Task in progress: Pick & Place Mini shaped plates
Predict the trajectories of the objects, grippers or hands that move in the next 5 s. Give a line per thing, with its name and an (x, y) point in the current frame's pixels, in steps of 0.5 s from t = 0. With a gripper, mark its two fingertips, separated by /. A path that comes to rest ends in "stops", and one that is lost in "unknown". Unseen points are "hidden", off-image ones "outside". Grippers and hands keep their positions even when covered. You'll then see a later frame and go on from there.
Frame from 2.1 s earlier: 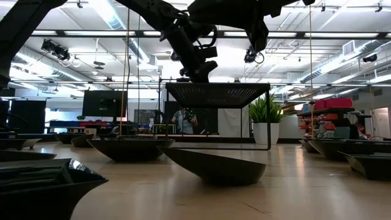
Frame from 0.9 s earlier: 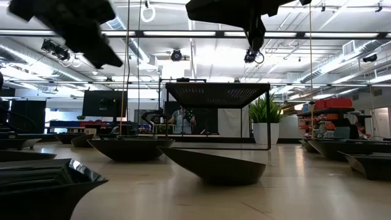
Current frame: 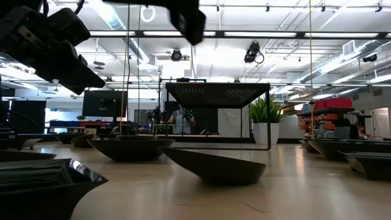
black square mini dish: (34, 193) (34, 193) (30, 180) (25, 166) (21, 153) (116, 85) (194, 35) (206, 62) (212, 74) (214, 77) (216, 81)
robot's left gripper: (104, 84)/(103, 83) (104, 84)/(104, 84) (110, 84)/(110, 84) stops
robot's right gripper: outside outside/(3, 29) (74, 207)/(57, 167) (78, 193)/(69, 175) (80, 141)/(80, 140) outside (205, 42)/(205, 42) (221, 72)/(221, 72) (220, 72)/(220, 72) (221, 79)/(221, 79) (222, 81)/(222, 80)

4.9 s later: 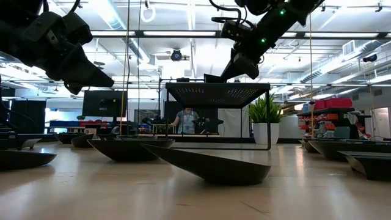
robot's right gripper: (221, 80)/(221, 79) (223, 82)/(223, 82) (219, 79)/(220, 76) (207, 68)/(209, 68) outside outside outside outside outside outside outside

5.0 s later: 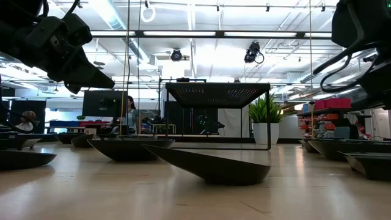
black curved mini dish: hidden hidden hidden hidden (354, 64) (259, 40) (229, 68) (229, 83) (231, 85) hidden hidden
robot's right gripper: outside outside outside outside outside (246, 30)/(246, 30) (231, 78)/(231, 78) (236, 90)/(236, 90) stops

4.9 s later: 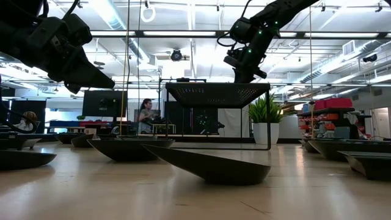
black boat-shaped mini dish: (131, 150) (131, 150) (131, 150) (131, 150) (131, 150) (131, 150) (131, 150) (130, 150) (130, 149) (121, 136) hidden
robot's right gripper: (234, 92)/(235, 92) (234, 92)/(235, 92) (233, 91)/(236, 92) (221, 77)/(221, 78) (203, 25)/(203, 25) outside (156, 94)/(163, 98) (155, 142)/(152, 132) (147, 155)/(145, 150) (124, 86)/(124, 86) (173, 16)/(173, 16)

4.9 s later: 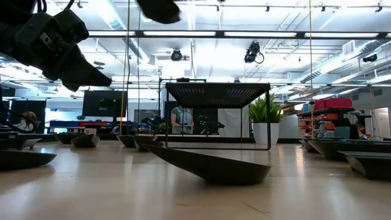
black boat-shaped mini dish: hidden (191, 70) (197, 85) hidden hidden hidden hidden hidden hidden hidden hidden
robot's left gripper: (110, 83)/(110, 82) (111, 83)/(111, 83) (114, 83)/(113, 82) (115, 83)/(115, 82) (117, 80)/(117, 79) (117, 80)/(117, 80) (120, 78)/(120, 78) (125, 77)/(125, 77) stops
robot's right gripper: (161, 2)/(161, 2) (194, 69)/(194, 68) (195, 84)/(195, 84) (198, 87)/(198, 87) (201, 89)/(200, 87) (201, 84)/(201, 82) (203, 82)/(204, 82) (207, 86)/(207, 86) (206, 91)/(206, 91) stops

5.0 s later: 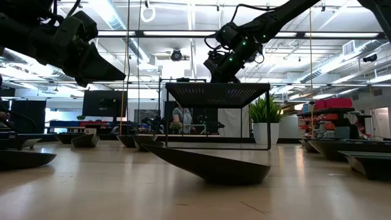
black square mini dish: (378, 166) (378, 166) (378, 166) (378, 166) (378, 166) (378, 166) (367, 159) (325, 135) (238, 83) (211, 71) (215, 78)
robot's right gripper: (207, 93)/(207, 93) (204, 80)/(204, 80) (179, 36)/(179, 36) outside (359, 35)/(341, 55) outside outside (361, 91)/(361, 91) (203, 31)/(203, 31) (217, 72)/(217, 72) (216, 72)/(216, 72)

